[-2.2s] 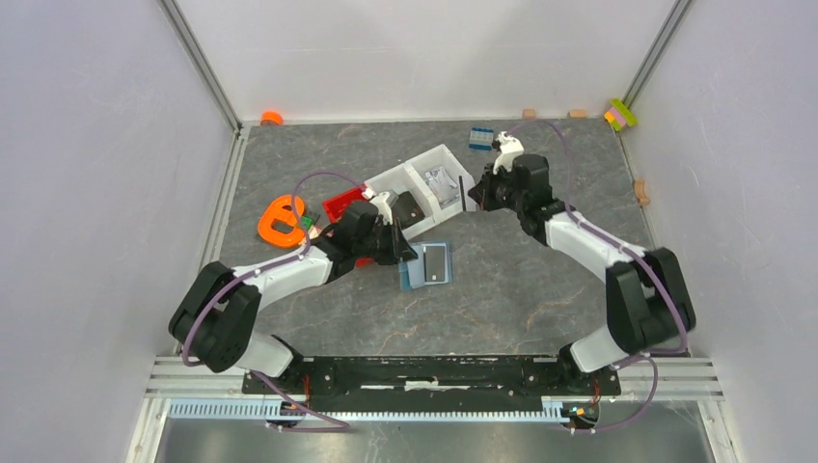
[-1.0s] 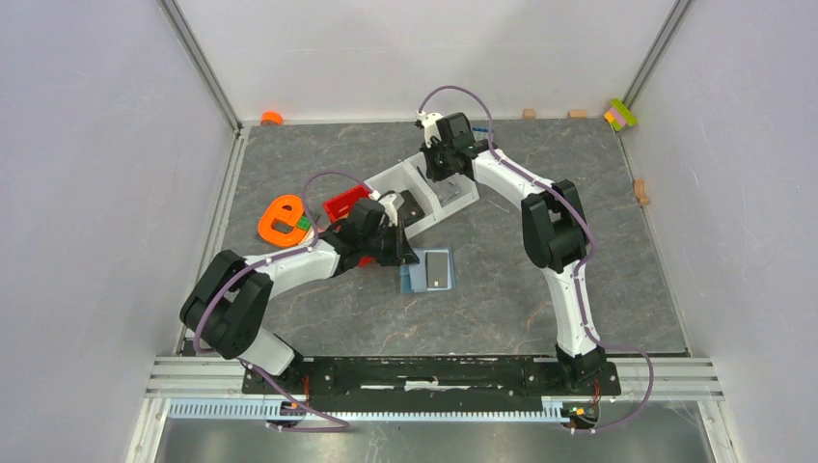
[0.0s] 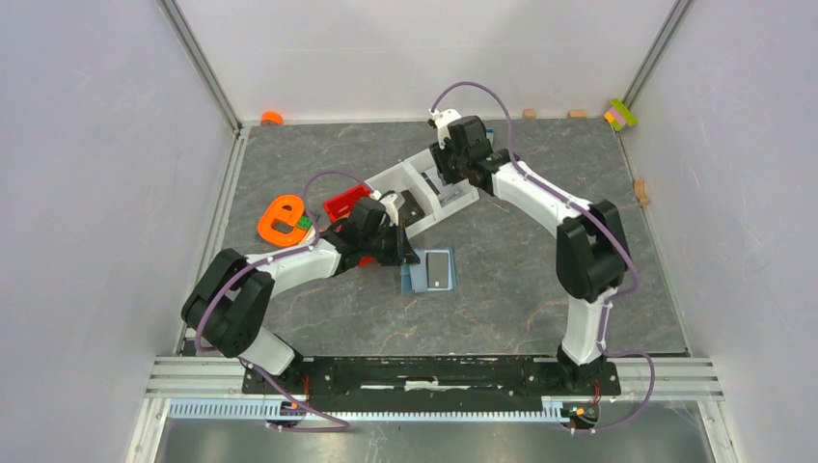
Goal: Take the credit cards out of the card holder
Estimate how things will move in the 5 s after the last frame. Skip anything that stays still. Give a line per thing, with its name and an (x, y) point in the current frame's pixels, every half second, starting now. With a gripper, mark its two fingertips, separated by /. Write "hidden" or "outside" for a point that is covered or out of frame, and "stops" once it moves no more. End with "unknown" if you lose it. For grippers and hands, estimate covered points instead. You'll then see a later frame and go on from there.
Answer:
blue card holder: (428, 270) (429, 271) (433, 266) (439, 254) (439, 251) (441, 251) (446, 253) (446, 254) (443, 253) stops
black card: (437, 270) (439, 270) (445, 264) (451, 250) (452, 247) (453, 249) (459, 251) (457, 252) (455, 250) stops
robot's left gripper: (418, 261)/(418, 261) (420, 261)/(420, 261) (426, 256)/(426, 256) (426, 247)/(426, 247) (425, 245)/(425, 245) (414, 238)/(421, 239) (404, 246)/(418, 248) (431, 258)/(436, 260) (434, 258)/(438, 259) (440, 256)/(445, 258) (440, 256)/(446, 259)
robot's right gripper: (442, 174)/(452, 169) (450, 242)/(479, 230) (455, 248)/(483, 237) (460, 250)/(482, 239) (454, 254)/(460, 245) (457, 251)/(458, 251) (464, 254)/(465, 254) (461, 255)/(462, 254) (457, 254)/(457, 254) stops

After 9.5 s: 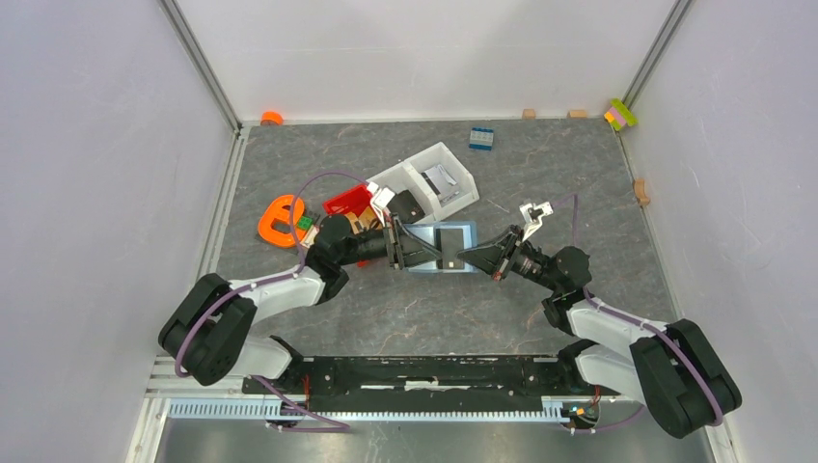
blue card holder: (442, 247) (442, 249) (441, 249) (446, 246) (454, 244) (458, 247) (459, 247) stops
black card: (450, 248) (450, 249) (450, 249) (444, 247) (431, 238) (418, 232) (412, 224) (407, 206) (403, 201) (406, 207) (406, 208)
robot's left gripper: (440, 251)/(442, 254) (441, 253)/(444, 256) (444, 254)/(444, 255) (437, 252)/(437, 252) (426, 244)/(426, 244) (411, 241)/(411, 241) (409, 228)/(409, 228) (408, 207)/(408, 207) (400, 199)/(400, 199) (387, 194)/(393, 190) (378, 199)/(397, 187)
robot's right gripper: (457, 253)/(457, 253) (456, 255)/(456, 255) (456, 255)/(456, 255) (461, 252)/(461, 252) (469, 251)/(469, 251) (473, 253)/(474, 253) (475, 251)/(476, 251) stops

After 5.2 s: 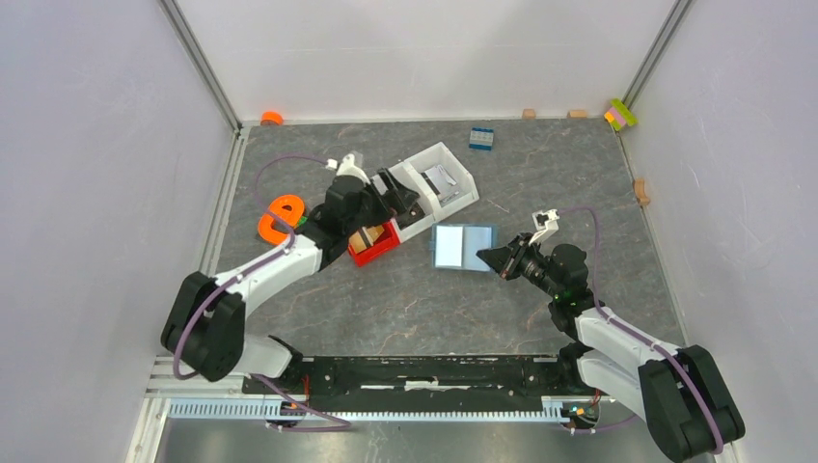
blue card holder: (465, 247) (460, 247) (458, 247) (455, 250) (454, 253) (458, 252) (455, 248) (450, 244) (452, 247) (457, 252) (452, 256)
robot's left gripper: (392, 207)/(417, 195) (418, 235)/(444, 235) (446, 245)/(454, 247) (446, 250)/(447, 250) (445, 254)/(446, 254) (452, 253)/(453, 253) (443, 246)/(444, 246) (444, 244)/(445, 244) (450, 250)/(450, 250) (455, 254)/(457, 254) (451, 255)/(461, 254)
robot's right gripper: (479, 251)/(480, 251) (475, 252)/(476, 252) (474, 248)/(475, 248) (471, 253)/(480, 251) (470, 254)/(474, 253) (462, 258)/(466, 256) (461, 253)/(474, 248) (469, 253)/(472, 252) (467, 256)/(469, 256) (464, 258)/(466, 257) (459, 261)/(460, 261)

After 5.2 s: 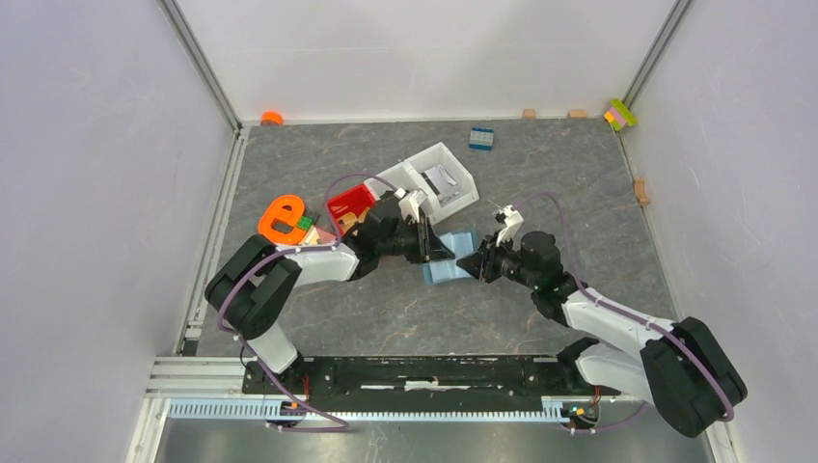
robot's right gripper: (457, 261)/(461, 259) (464, 253)/(469, 251) (464, 252)/(465, 252) (458, 256)/(458, 256) (454, 260)/(455, 259) (453, 258)/(461, 254) (462, 255)/(464, 254) (462, 259)/(464, 258) (462, 259)/(464, 258) (461, 258)/(463, 257) (475, 250)/(477, 250)

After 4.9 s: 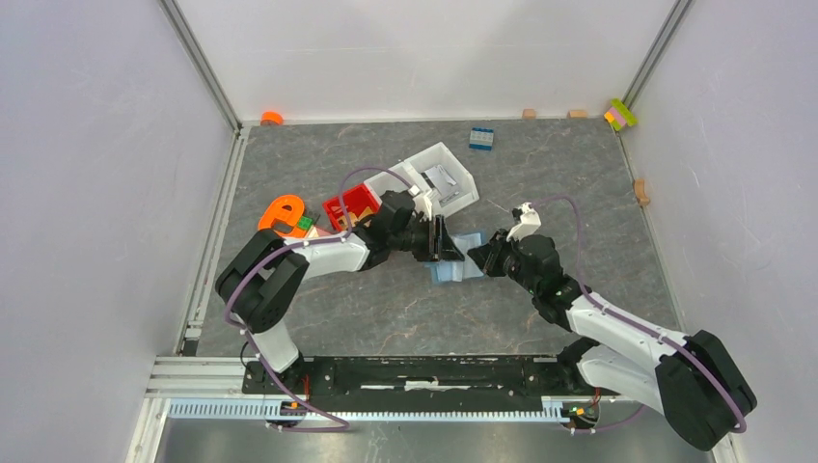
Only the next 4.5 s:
robot's right gripper: (472, 250)/(474, 250) (480, 252)/(482, 253) (467, 254)/(477, 255) (460, 255)/(473, 254) stops

